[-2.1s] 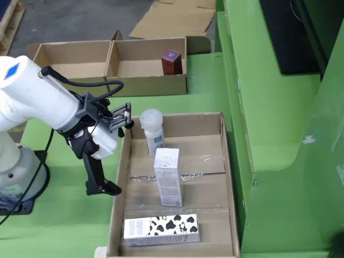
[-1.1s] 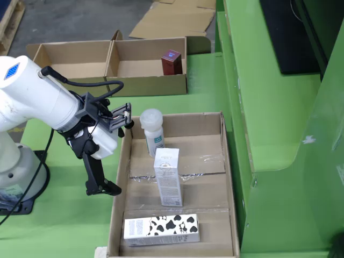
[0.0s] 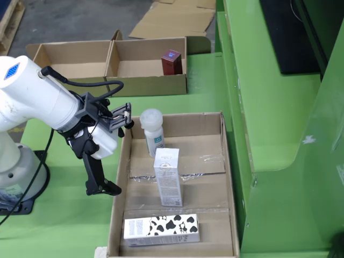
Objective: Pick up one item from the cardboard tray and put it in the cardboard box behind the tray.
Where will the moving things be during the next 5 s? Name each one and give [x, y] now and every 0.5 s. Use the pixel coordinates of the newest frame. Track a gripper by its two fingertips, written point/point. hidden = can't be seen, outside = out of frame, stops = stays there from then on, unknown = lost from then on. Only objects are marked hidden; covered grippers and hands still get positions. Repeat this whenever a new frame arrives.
robot's right gripper: [123, 142]/[120, 192] [123, 142]/[120, 192] [123, 142]/[120, 192] [123, 142]/[120, 192] [123, 142]/[120, 192] [125, 141]/[124, 191] [137, 132]/[140, 179] [146, 128]/[152, 170] [151, 129]/[157, 172] [150, 144]/[156, 187] [164, 127]/[171, 173]

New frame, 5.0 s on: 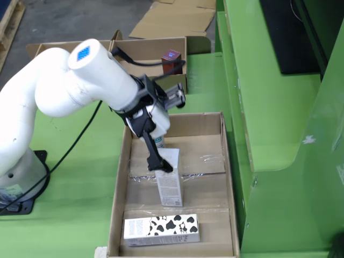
robot's right gripper: [164, 127]/[171, 173] [168, 121]/[175, 167] [168, 121]/[175, 167] [165, 118]/[173, 162] [163, 130]/[171, 174] [160, 137]/[167, 181] [160, 137]/[167, 181] [160, 138]/[167, 181] [164, 147]/[169, 178] [166, 155]/[169, 173] [166, 156]/[169, 173]

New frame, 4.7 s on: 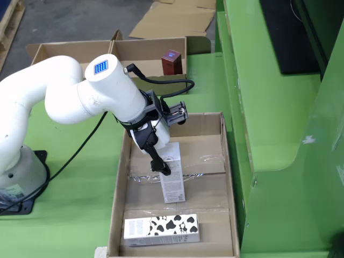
tall white product carton: [170, 172] [170, 172] [170, 172] [171, 171] [203, 130] [189, 71] [169, 44] [150, 24] [136, 28] [132, 20] [142, 35]
robot's right gripper: [166, 156]/[169, 173] [166, 156]/[169, 173] [166, 156]/[169, 173] [166, 155]/[170, 172] [186, 125]/[192, 139] [193, 35]/[193, 46] outside/[177, 5] outside [134, 5]/[145, 7] outside [146, 26]/[156, 24]

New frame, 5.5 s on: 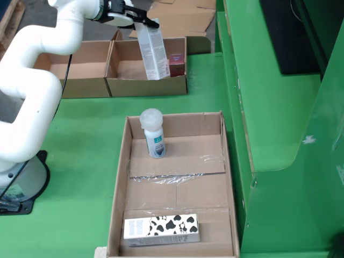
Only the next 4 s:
tall white product carton: [152, 50] [152, 50] [156, 50] [160, 51] [163, 52] stops
robot's right gripper: [150, 31]/[160, 29] [150, 31]/[160, 29] [149, 31]/[160, 29] [143, 31]/[162, 27] [138, 33]/[163, 27] [138, 33]/[163, 27] [138, 33]/[163, 27] [138, 33]/[163, 27] [141, 23]/[166, 16]

